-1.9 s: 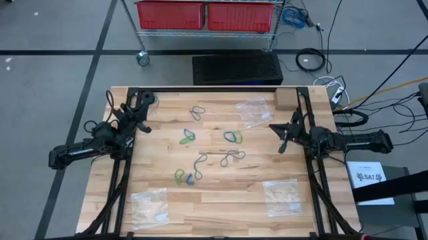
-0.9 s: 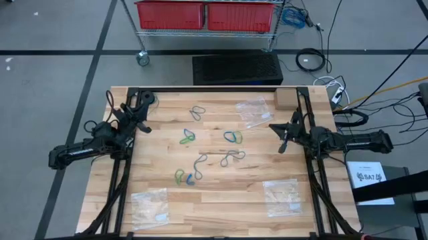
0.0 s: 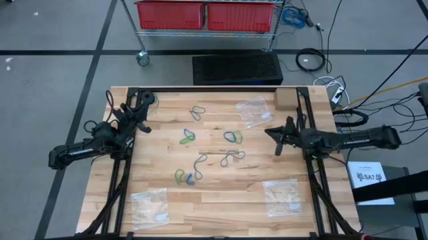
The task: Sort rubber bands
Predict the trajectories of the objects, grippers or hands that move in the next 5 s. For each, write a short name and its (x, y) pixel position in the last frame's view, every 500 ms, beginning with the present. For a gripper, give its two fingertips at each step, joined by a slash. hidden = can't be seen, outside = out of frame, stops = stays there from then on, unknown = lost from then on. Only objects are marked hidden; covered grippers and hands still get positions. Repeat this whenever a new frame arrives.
clear plastic zip bag: (254, 112) (254, 112) (254, 112) (254, 112) (253, 112) (243, 116) (232, 119) (225, 122) stops
robot's left gripper: (151, 102)/(151, 103) (151, 102)/(151, 103) (151, 102)/(151, 103) (163, 115)/(163, 115) (168, 121)/(168, 121) (171, 122)/(172, 123) (179, 124)/(179, 125) (197, 123)/(197, 127) (210, 121)/(211, 127) (211, 124)/(212, 127) (212, 125)/(212, 125)
robot's right gripper: (264, 130)/(264, 130) (261, 127)/(261, 127) (261, 120)/(262, 119) (259, 125)/(260, 121) (255, 125)/(256, 121) (244, 117)/(244, 117) (226, 120)/(226, 120) (221, 122)/(221, 122) (221, 123)/(221, 123) (221, 123)/(221, 123) (217, 124)/(217, 122)

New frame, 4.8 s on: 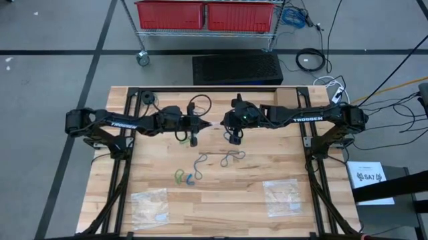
robot's left gripper: (212, 125)/(212, 125) (212, 125)/(212, 125) (212, 125)/(212, 125) (212, 125)/(212, 125) (212, 124)/(212, 124) (210, 119)/(210, 119) (208, 115)/(208, 115) stops
robot's right gripper: (221, 123)/(221, 123) (215, 127)/(215, 123) (213, 127)/(214, 123) (213, 125)/(213, 125) (216, 126)/(216, 125) (221, 126)/(221, 125) (228, 126)/(228, 126) (235, 127)/(235, 125) (233, 119)/(233, 117) (223, 116)/(223, 116) (218, 116)/(218, 116)

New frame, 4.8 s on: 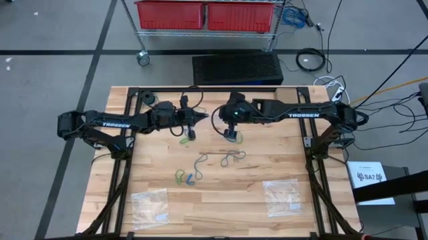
clear plastic zip bag: (222, 117) (221, 117) (221, 118) (220, 119) (220, 121) (219, 122) (220, 122) (220, 122) (221, 124) (227, 128) (230, 126)
robot's left gripper: (208, 116)/(208, 116) (208, 117)/(208, 117) (208, 118)/(208, 118) (208, 118)/(208, 118) (208, 121)/(208, 121) (208, 120)/(208, 120) (210, 121)/(210, 121) (210, 120)/(210, 120) (210, 121)/(210, 121) (216, 129)/(216, 129) (216, 126)/(216, 126)
robot's right gripper: (220, 116)/(220, 116) (215, 114)/(215, 114) (210, 122)/(210, 122) (208, 122)/(208, 122) (203, 118)/(204, 118) (203, 123)/(205, 116) (204, 119)/(204, 119) (201, 121)/(201, 121) (205, 134)/(206, 126) (219, 131)/(220, 124) (231, 124)/(232, 116)

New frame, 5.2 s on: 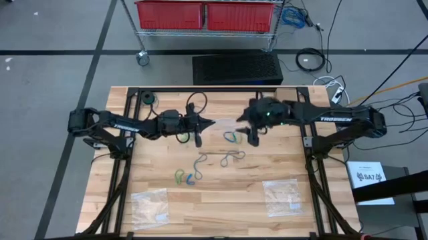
clear plastic zip bag: (229, 124) (226, 118) (225, 119) (225, 119) (226, 119) (226, 120) (227, 121) (226, 121) (226, 121) (223, 119) (219, 116)
gray rubber band: (233, 157) (233, 157) (233, 157) (232, 158) (231, 151) (229, 134) (227, 120) hidden hidden hidden hidden
robot's right gripper: (236, 132)/(236, 124) (231, 158)/(231, 151) (230, 157)/(231, 150) (232, 157)/(232, 157) (231, 147)/(231, 147) (233, 117)/(233, 117) (232, 112)/(232, 112) (227, 116)/(227, 116) (222, 120)/(222, 120) (219, 122)/(220, 118) (220, 120)/(221, 113)

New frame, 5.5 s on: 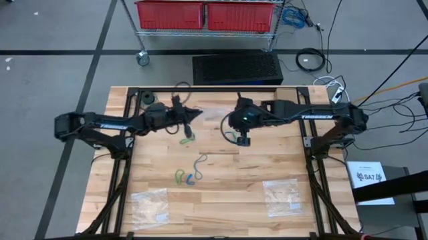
clear plastic zip bag: (215, 114) (198, 103) (191, 100) (189, 99) stops
gray rubber band: (217, 117) (200, 106) (192, 103) (190, 102) (190, 103) (190, 103) (190, 103) stops
robot's left gripper: (201, 110)/(201, 110) (184, 100)/(184, 100) (178, 98)/(178, 98) (177, 98)/(177, 98) (177, 98)/(177, 98) (177, 99)/(177, 99) (177, 99)/(177, 99) (177, 99)/(177, 99) (176, 98)/(176, 98) (175, 97)/(175, 97) (176, 102)/(176, 102)
robot's right gripper: (231, 125)/(231, 125) (216, 127)/(216, 127) (197, 120)/(201, 114) (192, 115)/(197, 109) (195, 114)/(198, 110) (195, 119)/(197, 114) (195, 119)/(197, 115) (198, 120)/(199, 117) (217, 104)/(217, 101) (216, 109)/(216, 106) (225, 121)/(225, 120)

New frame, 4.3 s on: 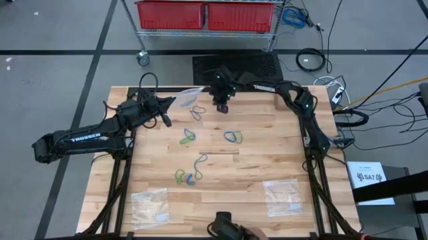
clear plastic zip bag: (187, 97) (186, 99) (186, 101) (187, 103) (197, 106) (207, 109) (203, 108) (196, 106) (191, 106) (193, 107) (201, 115)
gray rubber band: (188, 102) (187, 103) (186, 104) (187, 105) (197, 108) (206, 110) (203, 110) (197, 109) (194, 109) (197, 110) (201, 120)
gray rubber band: (197, 113) (197, 113) (197, 113) (198, 114) (204, 117) (209, 121) (211, 121) (211, 121) (212, 122) (216, 124) (205, 119)
robot's left gripper: (175, 97)/(175, 97) (174, 99)/(174, 99) (181, 106)/(181, 106) (184, 110)/(184, 110) (197, 112)/(197, 112) (209, 114)/(209, 114) (194, 103)/(194, 103) (182, 103)/(182, 103) (181, 103)/(181, 103) (183, 106)/(183, 106) (186, 114)/(186, 114)
robot's right gripper: (213, 105)/(213, 102) (224, 117)/(224, 115) (227, 123)/(227, 123) (227, 122)/(227, 122) (229, 124)/(229, 124) (236, 131)/(236, 131) (224, 129)/(224, 128) (214, 126)/(216, 120) (214, 126)/(215, 124) (218, 130)/(218, 130) (210, 119)/(210, 119)

